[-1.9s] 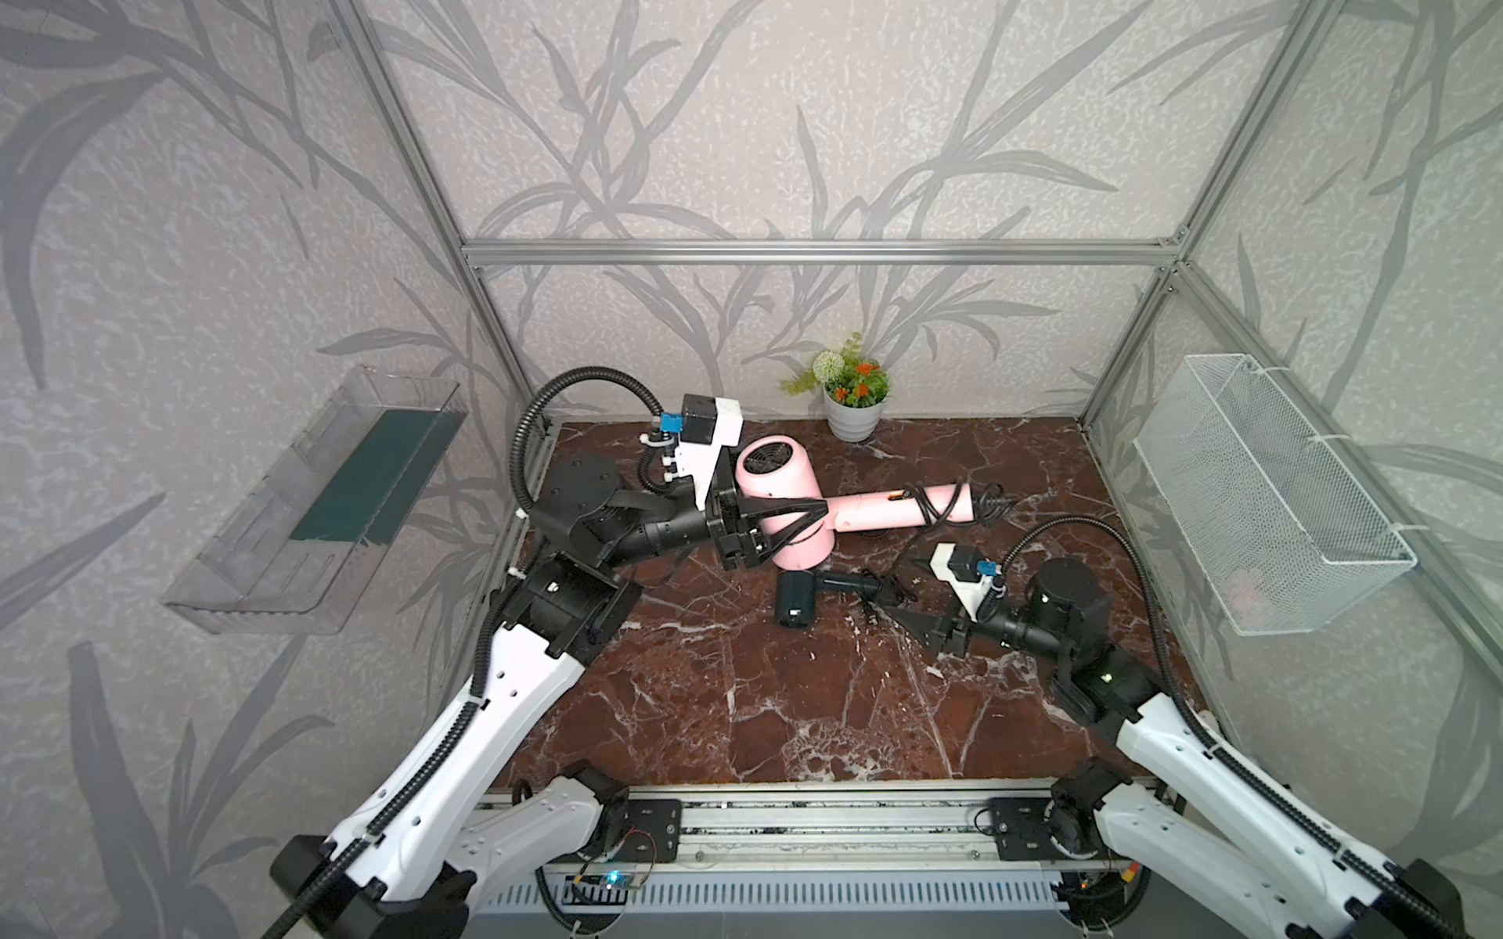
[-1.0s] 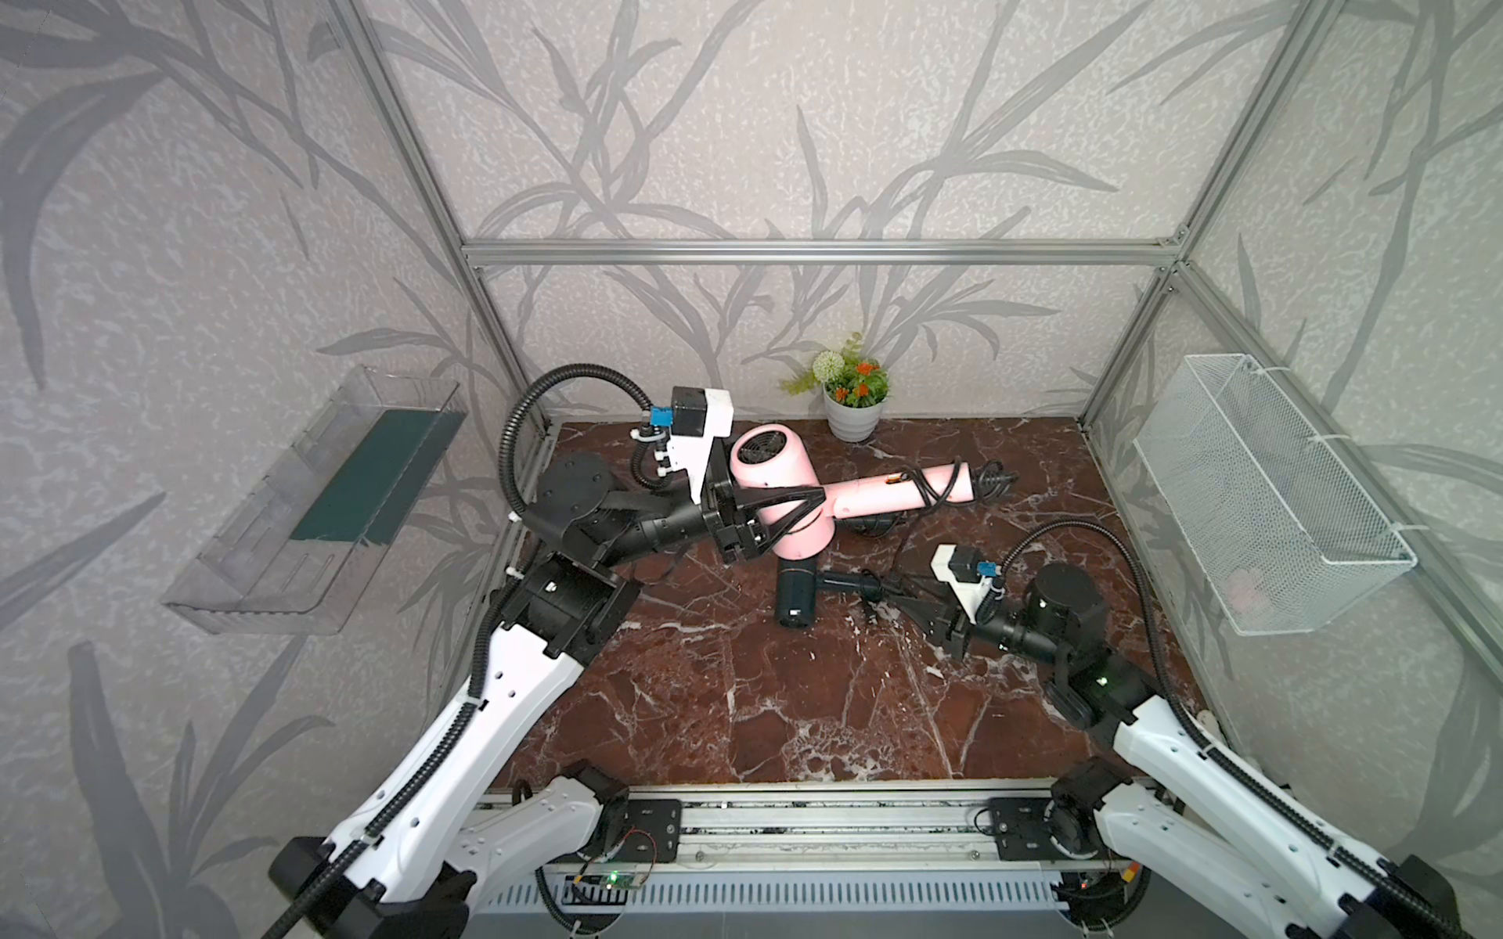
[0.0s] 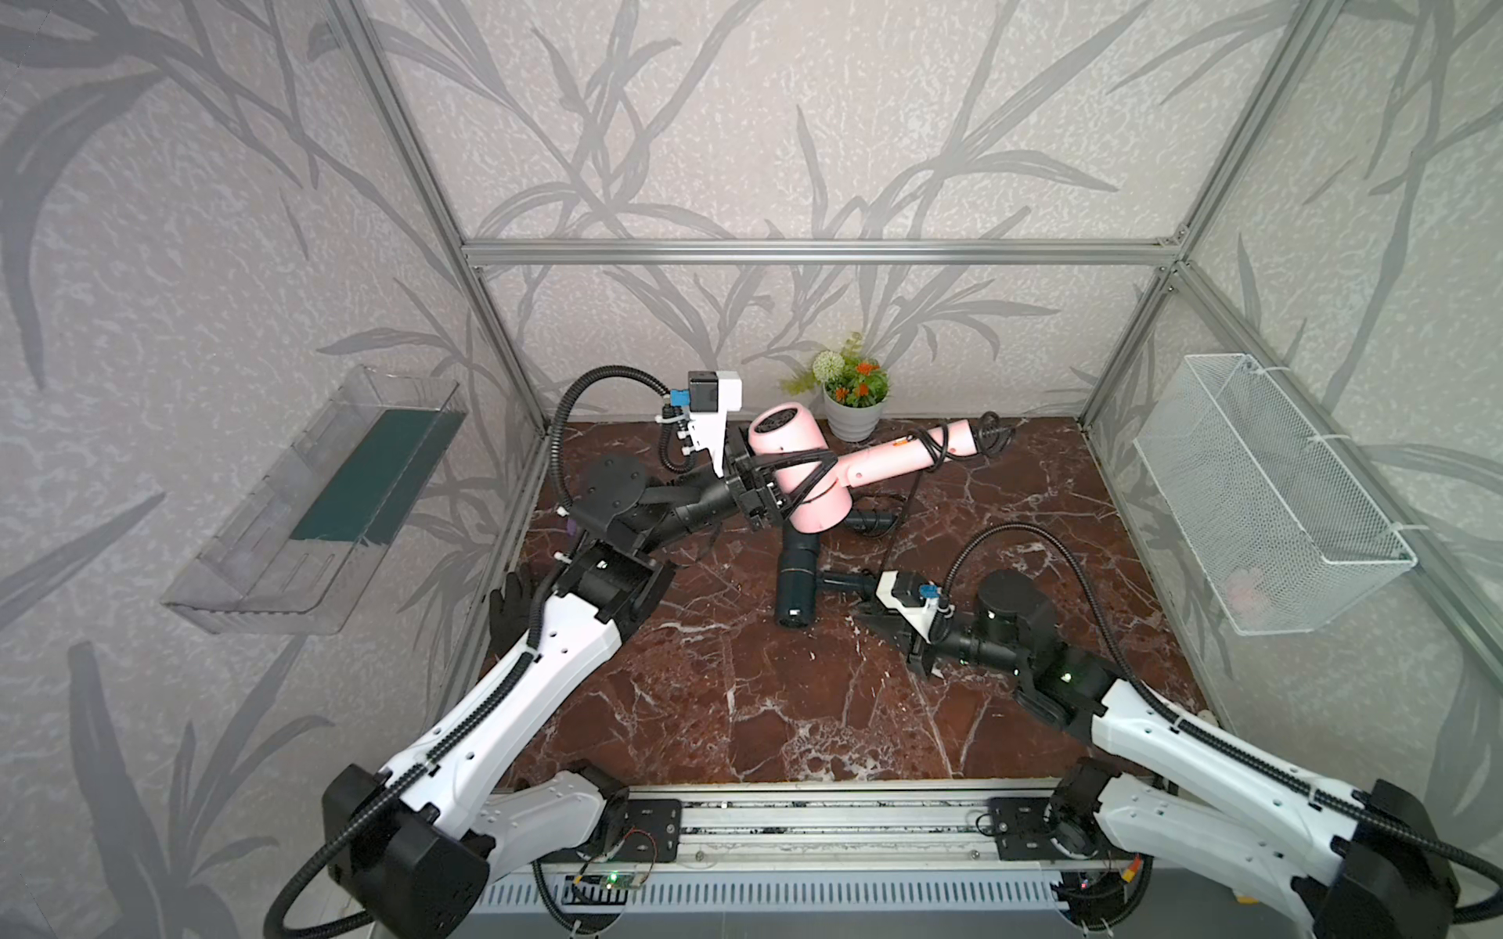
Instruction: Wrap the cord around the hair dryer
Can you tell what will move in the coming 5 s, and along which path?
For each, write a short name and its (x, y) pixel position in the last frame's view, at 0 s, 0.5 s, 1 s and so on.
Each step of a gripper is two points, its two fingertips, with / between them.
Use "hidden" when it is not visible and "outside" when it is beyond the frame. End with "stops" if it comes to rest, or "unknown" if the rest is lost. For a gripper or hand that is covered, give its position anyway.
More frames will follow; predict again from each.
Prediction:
pink hair dryer: (841, 462) (796, 466) (809, 560) (820, 558) (824, 504) (810, 498) (811, 528) (817, 585) (831, 599) (831, 603) (831, 590)
black power cord: (928, 474) (874, 480) (878, 574) (912, 570) (918, 506) (891, 494) (879, 531) (883, 594) (909, 617) (914, 631) (912, 616)
left gripper: (836, 458)/(824, 472) (803, 461)/(792, 478) (812, 556)/(796, 565) (812, 562)/(800, 570) (824, 505)/(812, 518) (815, 495)/(802, 509) (817, 527)/(802, 538) (827, 582)/(810, 587) (834, 601)/(817, 606) (827, 606)/(813, 608) (830, 587)/(816, 593)
right gripper: (862, 610)/(869, 601) (870, 600)/(873, 590) (885, 549)/(885, 540) (907, 552)/(909, 542) (901, 565)/(905, 555) (894, 575)/(897, 566) (860, 578)/(860, 569) (862, 594)/(862, 585) (895, 592)/(895, 582) (904, 582)/(906, 573) (923, 612)/(928, 603)

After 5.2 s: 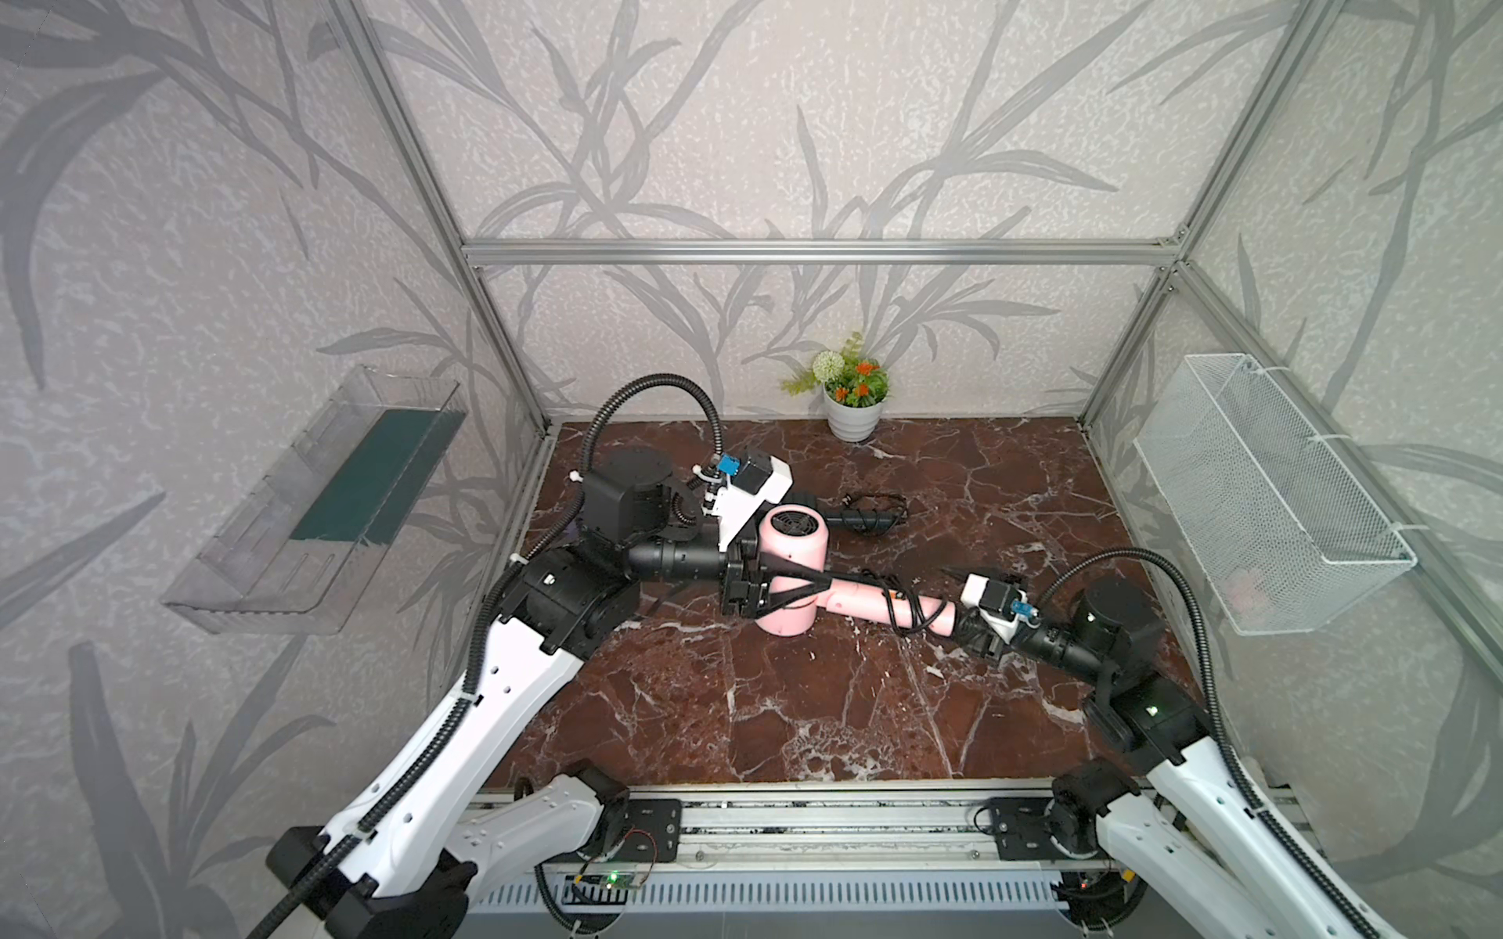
pink hair dryer: (831, 585) (831, 582) (831, 577) (825, 557) (813, 557) (808, 612) (801, 674) stops
black power cord: (911, 610) (911, 610) (911, 607) (904, 581) (885, 573) (871, 628) (864, 683) (860, 685) (860, 682) (864, 679) (871, 674)
left gripper: (831, 580)/(817, 587) (831, 577)/(817, 584) (832, 571)/(818, 579) (828, 552)/(814, 563) (821, 552)/(804, 564) (817, 606)/(796, 618) (805, 660)/(784, 678) (806, 664)/(785, 685) (808, 669)/(785, 690) (809, 671)/(782, 688) (811, 663)/(780, 677)
right gripper: (930, 624)/(937, 615) (908, 631)/(915, 621) (893, 625)/(900, 616) (880, 619)/(887, 609) (867, 622)/(873, 613) (850, 646)/(852, 637) (838, 690)/(838, 681) (821, 686)/(821, 677) (816, 677)/(816, 668) (818, 667)/(818, 657) (821, 657)/(821, 646)

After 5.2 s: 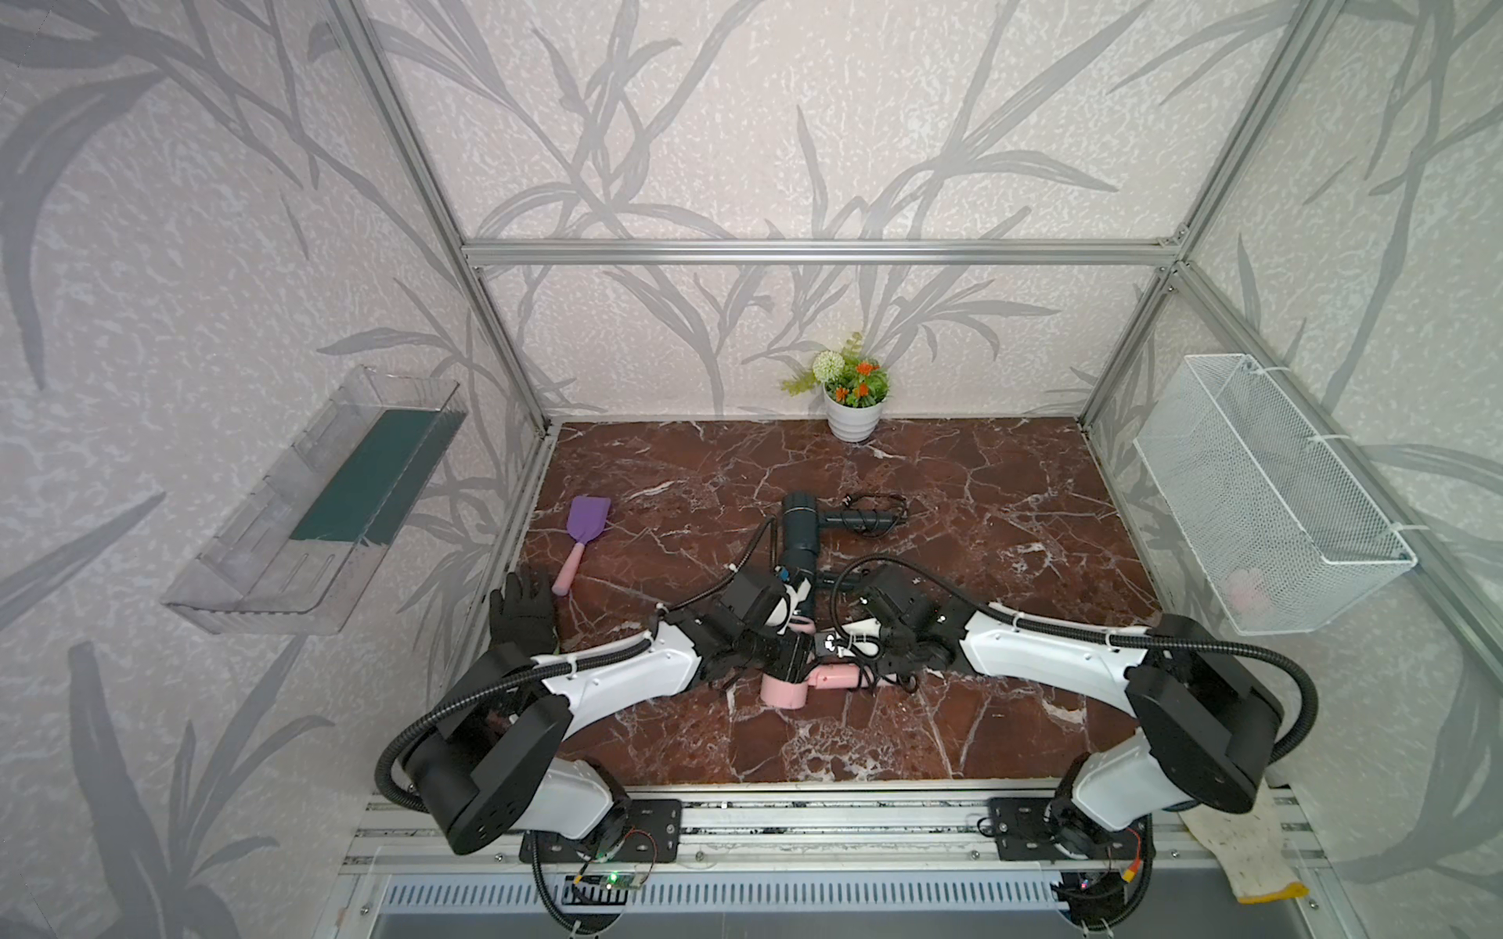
left gripper: (813, 660)/(780, 671) (815, 657)/(780, 669) (798, 655)/(761, 657) (790, 650)/(752, 645) (719, 588)/(698, 572) (662, 571)/(648, 559) (650, 577)/(638, 564) (658, 570)/(646, 552) stops
right gripper: (822, 653)/(822, 641) (831, 631)/(831, 620) (845, 610)/(845, 599) (858, 595)/(860, 583) (921, 599)/(928, 585) (957, 600)/(965, 586) (961, 585)/(966, 569) stops

